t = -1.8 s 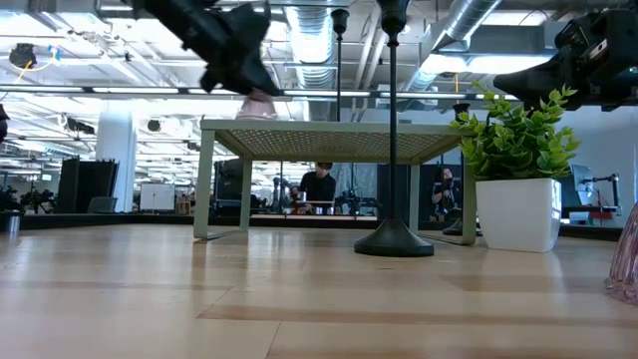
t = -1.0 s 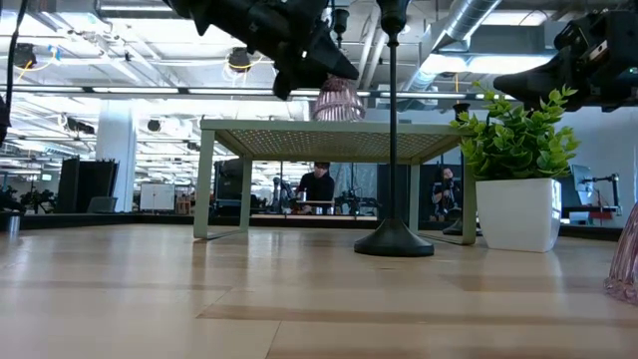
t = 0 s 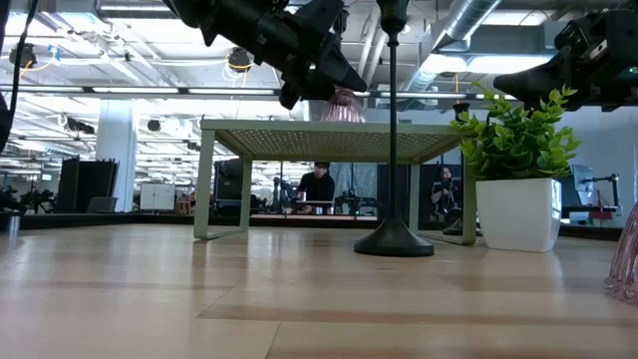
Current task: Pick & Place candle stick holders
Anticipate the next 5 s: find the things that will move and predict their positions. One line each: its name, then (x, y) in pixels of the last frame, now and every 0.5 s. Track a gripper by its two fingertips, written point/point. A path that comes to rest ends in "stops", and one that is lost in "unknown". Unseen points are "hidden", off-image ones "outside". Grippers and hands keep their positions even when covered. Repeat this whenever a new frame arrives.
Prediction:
robot's left gripper: (354, 104)/(362, 95) (352, 106)/(363, 95) (344, 113)/(357, 100) (307, 83)/(317, 66) (271, 64)/(276, 46) (258, 64)/(258, 60) (229, 56)/(229, 55) (213, 74)/(212, 74) (215, 90)/(214, 90) (218, 114)/(218, 114) (221, 119)/(220, 119)

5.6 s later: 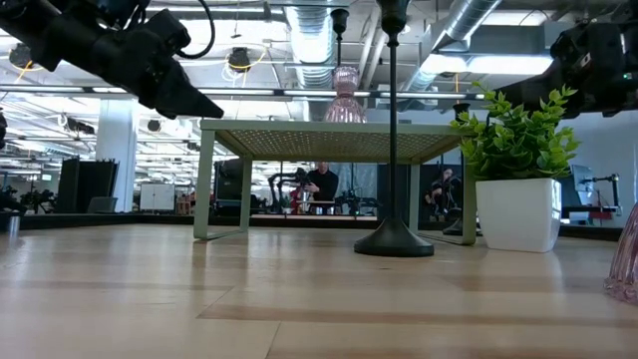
black candlestick holder: (462, 170) (462, 170) (462, 170) (462, 170) (462, 170) (462, 170) (462, 170) (462, 170) (461, 170) (460, 152) (452, 101)
robot's left gripper: (223, 118)/(222, 118) (223, 107)/(223, 107) (223, 103)/(223, 103) stops
robot's right gripper: (491, 97)/(491, 97) (489, 101)/(489, 101) (490, 111)/(492, 113) (487, 116)/(496, 124) (475, 131)/(484, 137) (464, 136)/(476, 142) (454, 142)/(466, 147) (441, 152)/(450, 154) (446, 150)/(446, 150) (445, 135)/(445, 135) (446, 73)/(446, 73)

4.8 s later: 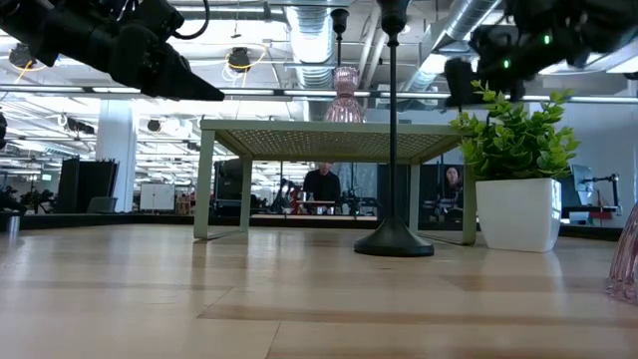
black candlestick holder: (460, 127) (442, 63) (415, 62) (401, 64) (396, 71) stops
robot's left gripper: (224, 101)/(224, 101) (224, 101)/(224, 101) (224, 101)/(224, 101) (224, 101)/(224, 101) (224, 101)/(224, 101) (224, 101)/(224, 101) (224, 101)/(224, 101) (224, 101)/(224, 101) (224, 101)/(224, 101) (224, 100)/(224, 100) (223, 86)/(222, 86)
robot's right gripper: (446, 104)/(446, 104) (427, 44)/(427, 44) (396, 32)/(396, 32) (386, 46)/(386, 46) (376, 53)/(376, 54) (377, 56)/(377, 56) (376, 55)/(378, 56) (375, 52)/(381, 59) (407, 40)/(412, 48) (461, 48)/(461, 52) (479, 62)/(479, 62)

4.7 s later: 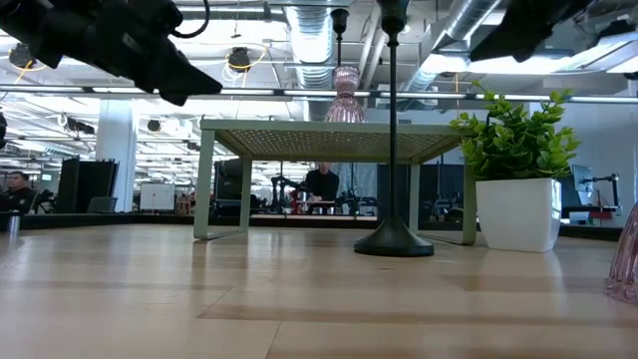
robot's left gripper: (221, 94)/(221, 93) (235, 103)/(235, 103) (278, 101)/(277, 101) (273, 73)/(273, 72) (270, 78)/(269, 78) (287, 106)/(287, 106) (292, 97)/(291, 97) (261, 90)/(261, 90) (242, 107)/(242, 107) (238, 121)/(238, 121) (232, 142)/(232, 142)
robot's right gripper: (472, 58)/(472, 59) (479, 59)/(479, 59) (469, 68)/(469, 68) (467, 29)/(467, 29) (457, 16)/(457, 16) (454, 25)/(454, 25) (451, 23)/(451, 23) (456, 11)/(456, 11) (448, 21)/(448, 21) stops

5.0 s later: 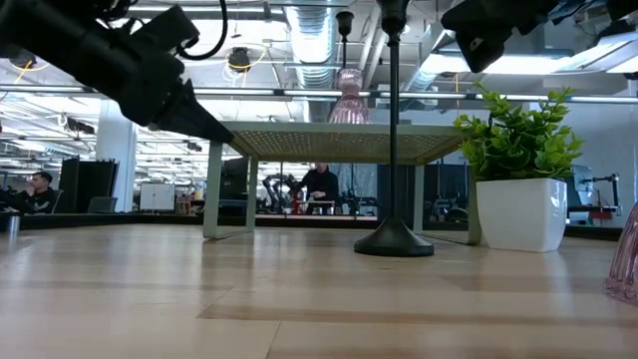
pink glass candle holder: (349, 100) (349, 100) (349, 100) (349, 100) (349, 100) (350, 100) (357, 100) (364, 101) stops
green perforated metal shelf: (342, 181) (342, 181) (342, 181) (342, 181) (342, 181) (343, 181) (351, 181) (359, 181) stops
robot's left gripper: (232, 142)/(232, 142) (239, 126)/(239, 126) (277, 97)/(277, 97) (325, 103)/(325, 103) (341, 103)/(344, 98) (360, 99)/(366, 86) (387, 98)/(396, 86) (362, 100)/(368, 95) (310, 92)/(311, 91) (294, 132)/(294, 132) (277, 144)/(277, 144)
robot's right gripper: (445, 22)/(445, 22) (445, 22)/(445, 22) outside outside outside stops

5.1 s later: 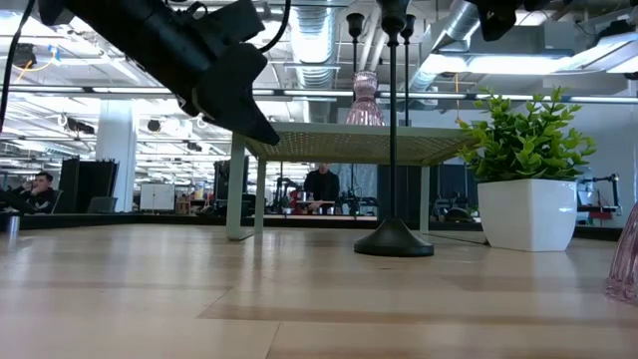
robot's left gripper: (276, 144)/(276, 144) (266, 144)/(266, 144) (264, 140)/(264, 140) (264, 145)/(264, 145) (232, 65)/(232, 65) outside (319, 53)/(319, 53) (363, 44)/(363, 43) (358, 78)/(363, 70) (360, 87)/(370, 69) (391, 90)/(402, 73)

